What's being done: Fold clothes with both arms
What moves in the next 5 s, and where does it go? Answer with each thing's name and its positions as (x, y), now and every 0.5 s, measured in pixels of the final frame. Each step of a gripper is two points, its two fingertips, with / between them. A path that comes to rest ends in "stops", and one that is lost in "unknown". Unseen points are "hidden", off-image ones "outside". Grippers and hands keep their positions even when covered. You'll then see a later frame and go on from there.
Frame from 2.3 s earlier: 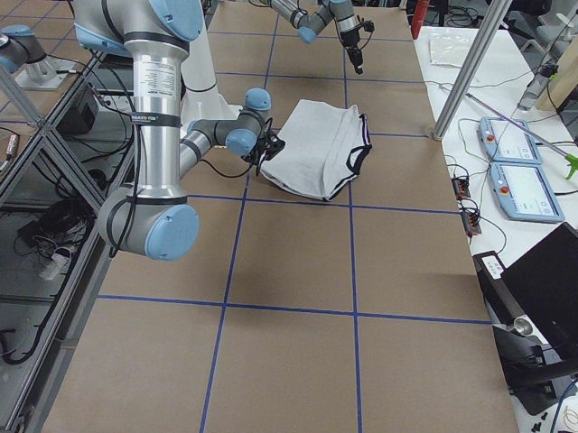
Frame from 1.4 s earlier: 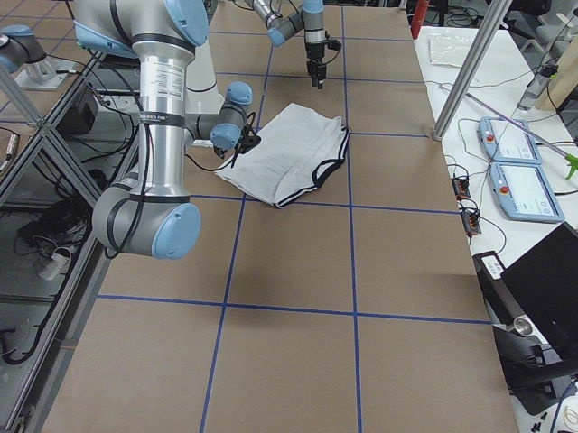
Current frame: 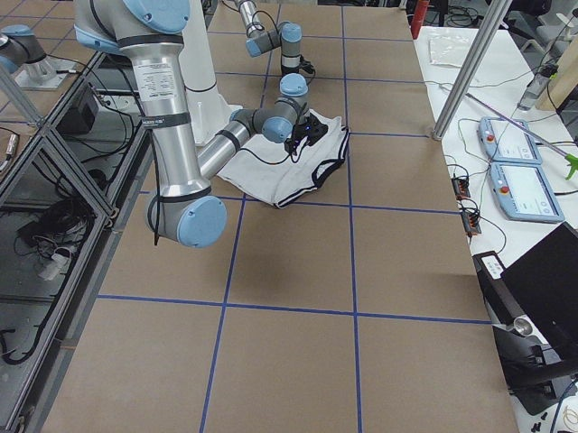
grey shirt with black trim: (286, 154) (287, 154) (287, 153) (297, 148) (318, 140) (339, 131) stops
robot's left gripper: (287, 103)/(292, 108) (287, 104)/(292, 109) (293, 105)/(294, 106) (311, 95)/(311, 95) (350, 86)/(350, 86) (386, 91)/(386, 91) (391, 90)/(394, 91) (371, 77)/(375, 79) (365, 75)/(369, 76) stops
robot's right gripper: (312, 140)/(296, 154) (312, 140)/(296, 155) (312, 141)/(296, 156) (312, 141)/(296, 155) (312, 140)/(296, 155) (312, 140)/(296, 155) (315, 133)/(300, 148) (309, 127)/(298, 143) (296, 128)/(295, 143) (294, 135)/(298, 148) (297, 148)/(304, 159)

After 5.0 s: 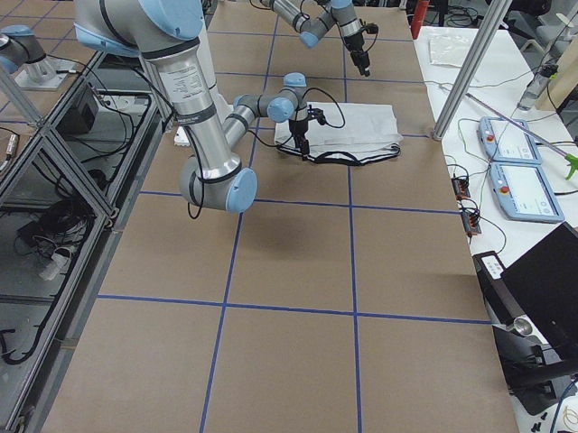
robot's left gripper: (364, 76)/(368, 77) (363, 75)/(368, 76) (359, 71)/(363, 72) (356, 69)/(360, 70) (355, 69)/(359, 70) (353, 70)/(357, 70) stops
robot's right gripper: (298, 149)/(305, 160) (308, 157)/(317, 168) (320, 138)/(327, 149) (334, 134)/(340, 146) (349, 149)/(356, 160) (358, 151)/(364, 164) (340, 139)/(335, 155) (315, 133)/(301, 145) (299, 136)/(283, 147) (292, 136)/(276, 147) (290, 137)/(274, 147)

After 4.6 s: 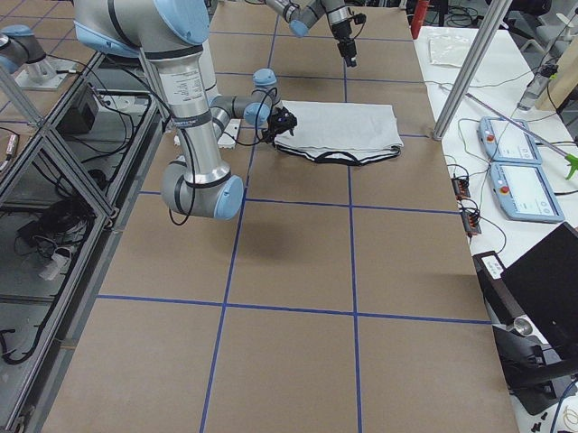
grey shirt with black trim: (340, 133) (340, 133) (340, 133) (340, 133) (338, 133) (336, 134) (334, 134) (334, 134) (333, 134) (331, 134) (325, 134)
robot's left gripper: (350, 67)/(354, 68) (349, 67)/(353, 67) (349, 67)/(353, 67) (349, 67)/(353, 67) (348, 67)/(352, 68) (322, 79)/(327, 79) (289, 95)/(295, 97) (276, 102)/(281, 104) (269, 103)/(275, 106) stops
robot's right gripper: (291, 136)/(275, 147) (290, 137)/(274, 147) (290, 139)/(275, 148) (284, 143)/(281, 145) (282, 141)/(281, 142) (279, 137)/(278, 138) stops

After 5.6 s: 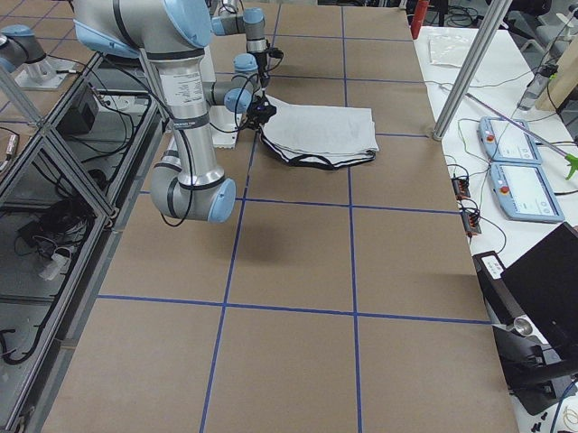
grey shirt with black trim: (318, 134) (318, 136) (322, 137) (330, 138) (332, 137) stops
robot's left gripper: (263, 97)/(263, 97) (262, 86)/(263, 86) (296, 83)/(296, 83) (322, 80)/(323, 80) (340, 86)/(340, 86) (356, 91)/(356, 91) (368, 83)/(373, 85) (372, 77)/(375, 80) (370, 54)/(370, 58) (366, 22)/(361, 29) outside/(358, 3)
robot's right gripper: (262, 133)/(260, 133) (261, 125)/(260, 126) (296, 121)/(294, 122) (323, 124)/(321, 124) (339, 126)/(338, 126) (355, 132)/(351, 136) (387, 136)/(376, 148) (396, 153)/(385, 169) (390, 192)/(388, 213) (373, 222)/(374, 247) (362, 237)/(365, 265)

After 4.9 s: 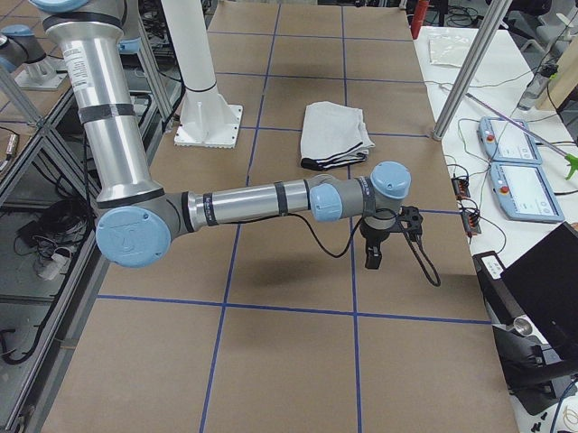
robot's left gripper: (364, 0)/(358, 8) outside outside stops
robot's right gripper: (366, 237)/(368, 265) (342, 241)/(344, 270) (339, 245)/(341, 274) (341, 244)/(343, 273) (343, 242)/(346, 270) (342, 241)/(345, 269) (342, 240)/(345, 269) (341, 238)/(344, 267) (334, 245)/(336, 273) (330, 246)/(330, 275) (329, 245)/(330, 274)

